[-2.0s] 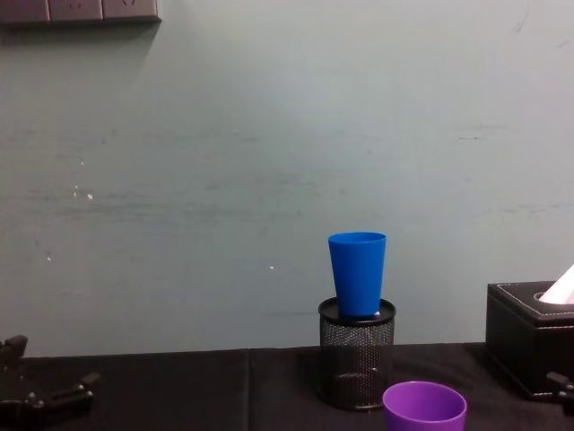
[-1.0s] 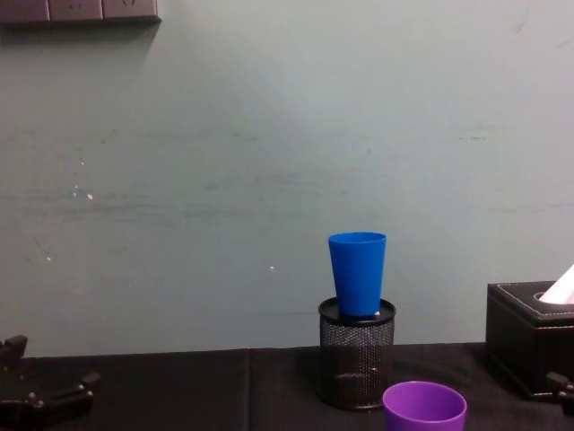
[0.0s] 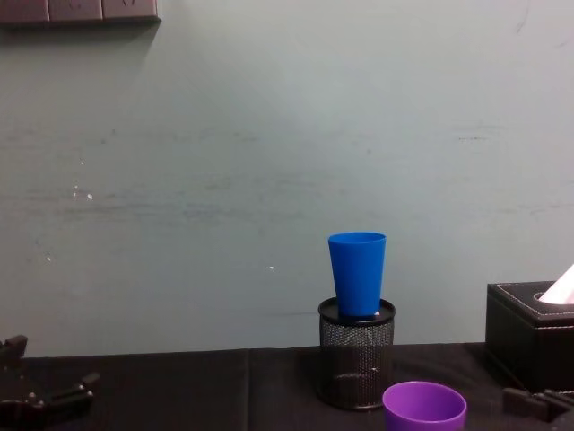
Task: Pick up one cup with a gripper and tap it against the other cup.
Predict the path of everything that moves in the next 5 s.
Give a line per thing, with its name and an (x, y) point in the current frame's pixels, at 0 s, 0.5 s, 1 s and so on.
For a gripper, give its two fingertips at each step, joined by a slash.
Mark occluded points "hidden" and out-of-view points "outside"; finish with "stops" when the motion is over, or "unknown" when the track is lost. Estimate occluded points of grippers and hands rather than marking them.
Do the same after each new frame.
purple plastic cup: (424, 420) (424, 420) (424, 420) (426, 418) (422, 377) (419, 337) (418, 331) stops
robot's right gripper: outside/(510, 398) outside/(453, 404) outside/(435, 399) (378, 424)/(424, 392) (376, 380)/(417, 355) (372, 303)/(415, 282) (372, 307)/(415, 286) stops

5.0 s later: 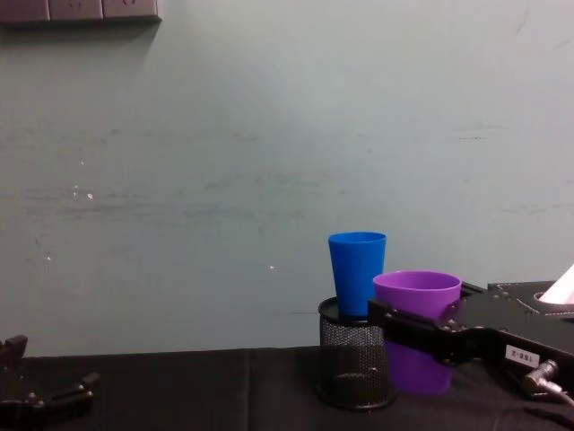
purple plastic cup: (417, 332) (417, 332) (417, 332) (415, 328) (407, 316) (394, 302) (382, 292) (378, 287) stops
blue plastic cup: (358, 273) (358, 273) (358, 273) (358, 273) (358, 273) (355, 270) (350, 265) stops
robot's right gripper: (372, 309)/(415, 287) (372, 309)/(415, 287) (372, 309)/(415, 287) (372, 309)/(415, 287) (367, 296)/(412, 276) (352, 279)/(398, 264) (346, 271)/(391, 260) stops

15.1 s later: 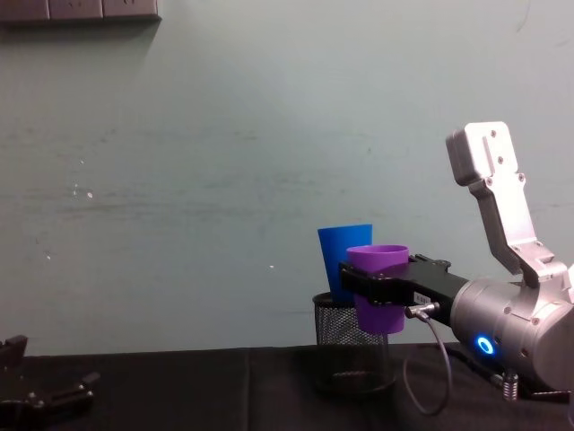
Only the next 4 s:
purple plastic cup: (378, 289) (396, 312) (413, 344) (427, 402) (425, 417) stops
blue plastic cup: (348, 263) (353, 269) (357, 273) stops
robot's right gripper: (343, 268)/(388, 258) (350, 273)/(397, 261) (370, 317)/(422, 301) (382, 396)/(435, 376) (374, 406)/(443, 382) (427, 306)/(503, 286) (509, 341)/outside (509, 349)/outside (509, 348)/outside

